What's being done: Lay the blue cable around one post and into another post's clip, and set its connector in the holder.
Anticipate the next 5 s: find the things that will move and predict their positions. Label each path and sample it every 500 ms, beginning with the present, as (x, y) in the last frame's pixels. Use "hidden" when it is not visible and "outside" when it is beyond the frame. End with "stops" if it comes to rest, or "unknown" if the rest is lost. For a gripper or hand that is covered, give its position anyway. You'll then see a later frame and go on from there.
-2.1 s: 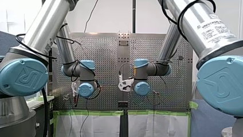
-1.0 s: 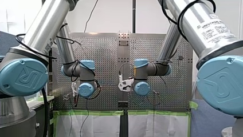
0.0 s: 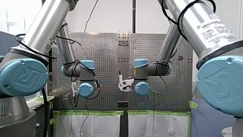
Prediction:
blue cable: (90, 102) (90, 102) (90, 102) (90, 102) (88, 104) (88, 105) (88, 107) (87, 107) (84, 103) (82, 96) (84, 90)
robot's left gripper: (95, 83) (95, 83) (95, 83) (95, 83) (95, 87) (94, 88) (94, 89) (91, 89) (90, 84) (89, 78) (90, 68)
robot's right gripper: (132, 81) (132, 81) (132, 81) (132, 81) (132, 81) (132, 81) (127, 91) (126, 93) (130, 83) (129, 70) (127, 55)

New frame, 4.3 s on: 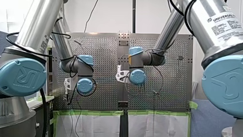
blue cable: (82, 99) (83, 92) (84, 86) (84, 79) (78, 75) (73, 70) (70, 68) (68, 68) (67, 69) stops
robot's left gripper: (88, 81) (89, 73) (91, 59) (87, 44) (82, 32) (77, 26) (75, 31) (67, 30) (62, 31) (62, 33) (65, 36)
robot's right gripper: (131, 77) (127, 61) (127, 46) (125, 38) (120, 39) (115, 37) (111, 28) (109, 28) (107, 29) (105, 30) (104, 31)

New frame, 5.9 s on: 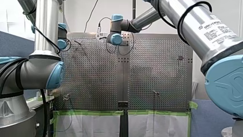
blue cable: (67, 72) (68, 73) (70, 74) (70, 75) (71, 74) (73, 74) (76, 72) (79, 71) (83, 72) (87, 73) (90, 73)
robot's left gripper: (66, 42) (68, 46) (71, 48) stops
robot's right gripper: (106, 38) (107, 43) (109, 51) (111, 55) (115, 61) (120, 66) (127, 71) (135, 76) (144, 88) (153, 102) (162, 107)

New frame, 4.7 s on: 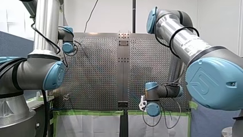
blue cable: (88, 73) (92, 73) (94, 72) (96, 73) (96, 72) (97, 72) (99, 73) stops
robot's right gripper: (157, 106) (163, 104) (170, 101) (177, 105) (176, 98) (176, 97) (182, 105) (186, 112) (184, 106) (184, 97) (178, 92)

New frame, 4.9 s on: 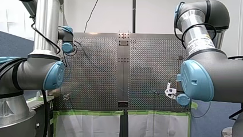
robot's left gripper: (72, 49) (72, 49) (72, 49) (71, 49) (68, 50) (68, 39) (66, 22) (70, 17) (73, 23) (73, 28) (71, 31)
robot's right gripper: (180, 92) (177, 96) (177, 96) (177, 96) stops

